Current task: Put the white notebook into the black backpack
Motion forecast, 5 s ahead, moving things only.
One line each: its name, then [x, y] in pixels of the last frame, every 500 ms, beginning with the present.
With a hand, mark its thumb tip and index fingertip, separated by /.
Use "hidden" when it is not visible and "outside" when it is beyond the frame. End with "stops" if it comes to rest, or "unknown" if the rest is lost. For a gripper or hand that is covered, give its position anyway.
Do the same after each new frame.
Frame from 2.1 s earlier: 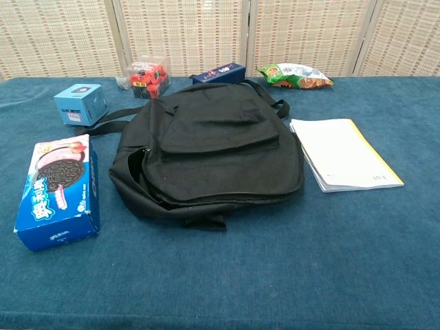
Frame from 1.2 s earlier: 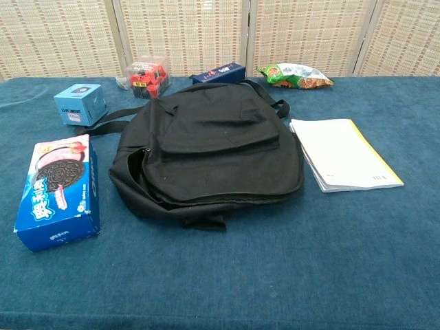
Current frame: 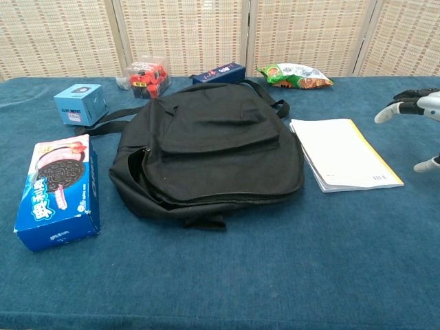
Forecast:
white notebook: [343, 153] [343, 153] [338, 151] [335, 149] [334, 148] [328, 143] [316, 128] [309, 125] [304, 124] [307, 117] [349, 85]
black backpack: [207, 152] [207, 152] [207, 152] [207, 152] [207, 152] [206, 152] [203, 150] [202, 149] [199, 147] stops
right robot hand: [415, 168]/[377, 120] [404, 181]/[364, 136] [389, 184]/[348, 138] [378, 186]/[336, 140] [375, 187]/[333, 146] [363, 181]/[326, 151] [341, 156]/[318, 142] [326, 141]/[308, 129] [317, 140]/[310, 133] [327, 133]/[326, 127] [384, 63]/[386, 49]

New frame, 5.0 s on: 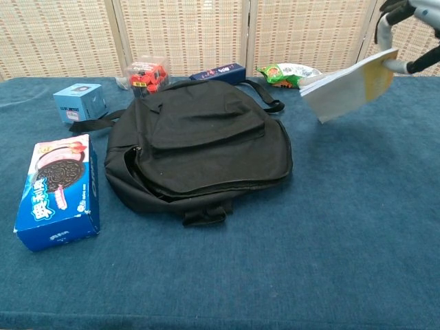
white notebook: [349, 85] [395, 36] [414, 32] [408, 37] [407, 41] [412, 43] [406, 31] [348, 33] [258, 48] [213, 102] [214, 153]
black backpack: [198, 146] [198, 146] [198, 146] [198, 146] [199, 146] [199, 146] [197, 146] [196, 141] [196, 134] [196, 130] [196, 130]
left robot hand: outside [58, 130]/[107, 69] [144, 165]/[195, 119] [150, 181]/[197, 144] [160, 184]/[202, 150] [179, 168]/[196, 153] [180, 137]/[185, 129] [172, 101]/[172, 92] [158, 68]/[154, 58] [152, 67]/[148, 58] [152, 67]/[148, 58]
right robot hand: [384, 63]/[386, 49] outside outside outside outside outside outside outside [331, 0]/[323, 0] [261, 64]/[259, 49] [257, 134]/[256, 126]

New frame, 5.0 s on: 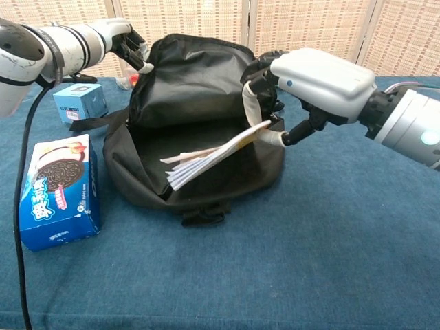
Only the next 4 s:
white notebook: [214, 153] [211, 156] [200, 148] [197, 145] [202, 146] [204, 148] hidden hidden hidden
black backpack: [196, 130] [196, 128] [195, 127] [194, 127] [194, 129] [195, 135] [197, 146] stops
left robot hand: [152, 67]/[148, 58] [150, 65]/[146, 56] [149, 63]/[144, 54] [145, 63]/[140, 54] [142, 71]/[138, 62] [123, 81]/[125, 69] [76, 83]/[86, 64] outside outside
right robot hand: [257, 134]/[256, 126] [256, 145]/[251, 137] [241, 145]/[234, 138] [241, 145]/[227, 131] [264, 146]/[214, 93] [322, 124]/[271, 50] [415, 94]/[376, 8] outside outside

